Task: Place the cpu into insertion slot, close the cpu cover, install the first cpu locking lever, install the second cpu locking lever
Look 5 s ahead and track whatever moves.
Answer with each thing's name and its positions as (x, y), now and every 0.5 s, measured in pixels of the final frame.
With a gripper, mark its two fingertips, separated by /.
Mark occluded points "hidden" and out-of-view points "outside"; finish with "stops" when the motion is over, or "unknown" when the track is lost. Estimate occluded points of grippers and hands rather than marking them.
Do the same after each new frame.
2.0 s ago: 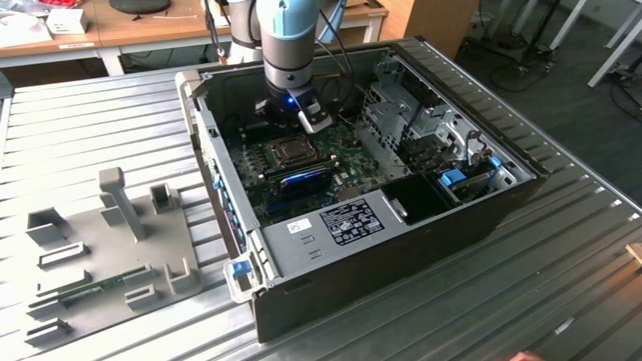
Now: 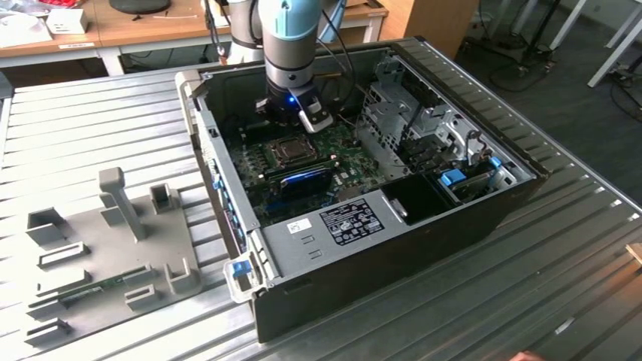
gripper: (290, 128)/(290, 128) (290, 128)/(290, 128) (290, 124)/(290, 124) (290, 123)/(290, 123) (285, 125)/(285, 125) (282, 125)/(282, 125) (281, 123)/(281, 123) stops

